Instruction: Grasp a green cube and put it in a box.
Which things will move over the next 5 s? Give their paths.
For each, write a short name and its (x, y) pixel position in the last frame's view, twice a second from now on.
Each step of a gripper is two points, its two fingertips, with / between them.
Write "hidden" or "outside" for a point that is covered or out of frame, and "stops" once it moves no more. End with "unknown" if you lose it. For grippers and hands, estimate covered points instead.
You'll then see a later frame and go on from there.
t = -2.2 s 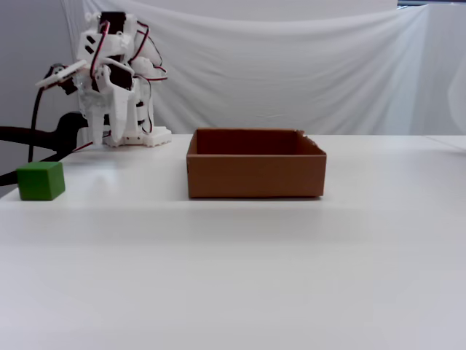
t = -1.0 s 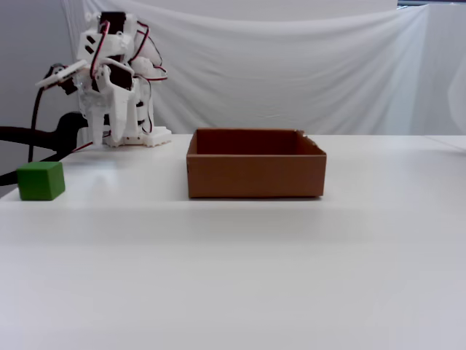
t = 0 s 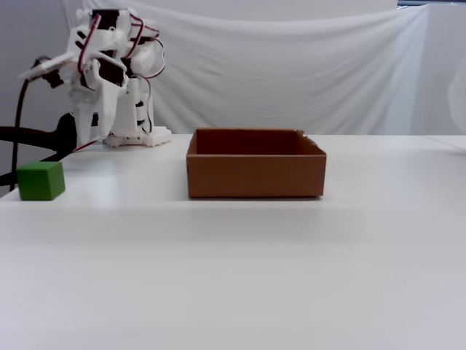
green cube: (41, 181) (41, 181) (41, 181) (41, 181) (41, 181) (41, 181) (41, 181) (40, 181) (50, 168) (114, 112) (203, 96)
white robot gripper: (84, 144)/(103, 138) (53, 138)/(81, 138) (38, 145)/(71, 147) (30, 158)/(67, 163) (24, 170)/(65, 176) (25, 172)/(65, 179) (24, 171)/(61, 179) (23, 171)/(59, 179) (34, 158)/(68, 165) (99, 104)/(133, 107) (186, 93)/(220, 91)

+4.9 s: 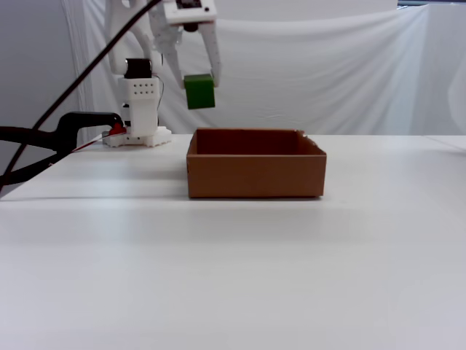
green cube: (199, 91) (218, 117) (237, 143) (245, 161) (245, 165) stops
white robot gripper: (183, 88)/(216, 86) (200, 114)/(234, 113) (218, 141)/(253, 140) (227, 156)/(262, 155) (201, 143)/(238, 140) (103, 103)/(133, 99) (104, 149)/(126, 148) (102, 148)/(122, 144) (102, 146)/(122, 140) stops

